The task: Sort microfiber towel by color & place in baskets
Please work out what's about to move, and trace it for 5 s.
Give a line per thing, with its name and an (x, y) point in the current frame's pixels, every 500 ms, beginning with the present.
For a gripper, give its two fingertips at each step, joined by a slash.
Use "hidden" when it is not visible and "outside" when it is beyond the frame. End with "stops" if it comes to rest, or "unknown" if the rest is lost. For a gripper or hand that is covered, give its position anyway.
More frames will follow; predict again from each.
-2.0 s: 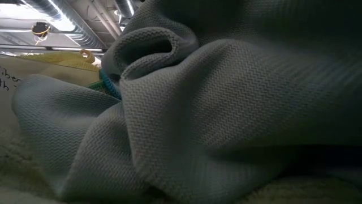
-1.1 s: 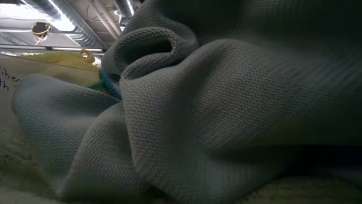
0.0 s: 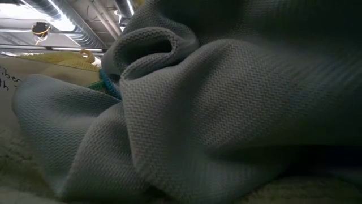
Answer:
yellow microfiber towel: (141, 3) (131, 10) (64, 25) (63, 57) (71, 82) (72, 83) (72, 84) (72, 81) (73, 75) (75, 69) (75, 69)
robot's left gripper: outside outside outside (65, 59)/(64, 58) (66, 101)/(56, 98) (69, 101)/(55, 96) (70, 101)/(56, 96) (70, 97)/(56, 91) (66, 64)/(50, 52) (66, 59)/(50, 46) (72, 56)/(56, 43)
robot's right gripper: outside outside outside (268, 15)/(252, 32) (302, 57)/(279, 70) (331, 98)/(303, 105) (332, 110)/(311, 114) (319, 111)/(317, 112) (276, 41)/(276, 41) (240, 7)/(240, 7) (248, 7)/(248, 7)

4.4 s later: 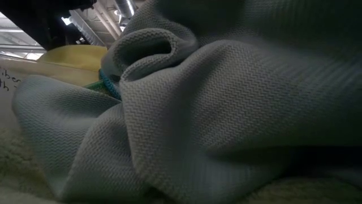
yellow microfiber towel: (75, 69) (75, 69) (76, 68) (76, 68) (76, 68) (76, 68) (76, 68) (76, 68) (76, 68) (73, 78) (72, 81)
robot's left gripper: (66, 60)/(49, 47) (70, 56)/(54, 42) (76, 53)/(61, 40) (83, 50)/(69, 36) (83, 50)/(70, 37) (83, 50)/(70, 37) (83, 50)/(70, 36) (83, 50)/(70, 36) (83, 50)/(70, 36) (87, 40)/(73, 24) (91, 21)/(78, 4)
robot's right gripper: (245, 6)/(245, 6) (244, 7)/(244, 7) (266, 11)/(266, 11) (264, 21)/(264, 21) (258, 58)/(258, 58) (261, 80)/(261, 80) (260, 80)/(260, 80) (259, 80)/(261, 80) (258, 62)/(262, 63) (242, 40)/(247, 46) (204, 18)/(208, 25)

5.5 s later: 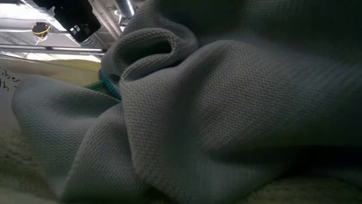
robot's left gripper: (91, 20)/(78, 3) (91, 21)/(78, 3) (91, 21)/(78, 3) (91, 21)/(78, 4) (91, 21)/(78, 4) (115, 16)/(107, 2) (141, 10)/(143, 5) (143, 22)/(147, 19) (148, 19)/(151, 15) (151, 14)/(151, 14) outside
robot's right gripper: (179, 48)/(184, 53) (173, 79)/(179, 82) (179, 103)/(185, 105) (180, 113)/(186, 116) (182, 116)/(182, 116) (175, 80)/(176, 80) (169, 29)/(170, 30) (154, 4)/(154, 4) outside outside outside

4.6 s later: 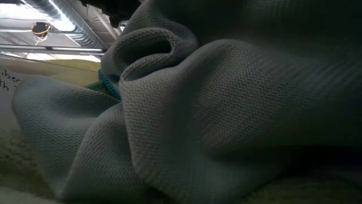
light blue microfiber towel: (206, 105) (206, 105) (206, 105) (206, 105) (206, 105) (206, 105) (206, 105) (206, 105) (208, 105) (209, 105) (216, 104)
robot's left gripper: (151, 13)/(151, 13) outside outside outside outside outside outside outside outside outside outside
robot's right gripper: outside outside outside/(168, 11) outside/(170, 12) outside/(170, 7) outside outside outside/(202, 25) (233, 45)/(214, 67) (252, 87)/(225, 101) (266, 106)/(255, 110)

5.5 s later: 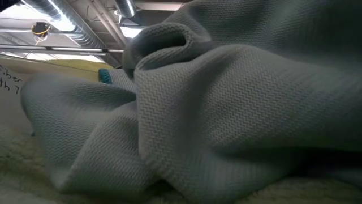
light blue microfiber towel: (216, 104) (203, 53) (184, 37) (163, 31) (178, 76) (188, 95) (187, 93) stops
robot's right gripper: (262, 107)/(259, 109) outside outside outside (172, 46)/(172, 46) (184, 74)/(184, 74) (181, 69)/(181, 72) (177, 32)/(178, 36) (190, 63)/(193, 66) (189, 73)/(192, 75) (189, 79)/(190, 79)

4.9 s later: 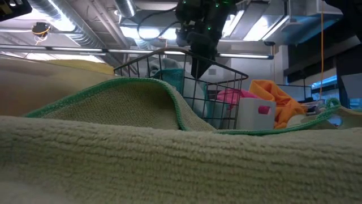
light blue microfiber towel: (187, 93) (182, 86) (181, 89) (181, 92) (180, 95) stops
light green microfiber towel: (181, 154) (181, 154) (181, 154) (181, 154) (181, 154) (181, 154) (181, 154) (183, 151) (183, 133) (164, 73) (153, 37)
robot's right gripper: (191, 79)/(192, 80) (166, 50)/(166, 50) (162, 42)/(163, 48) outside/(177, 19) outside/(207, 16) (249, 106)/(234, 108) (274, 172)/(253, 158) (278, 181)/(264, 172) (266, 108)/(263, 109) outside outside

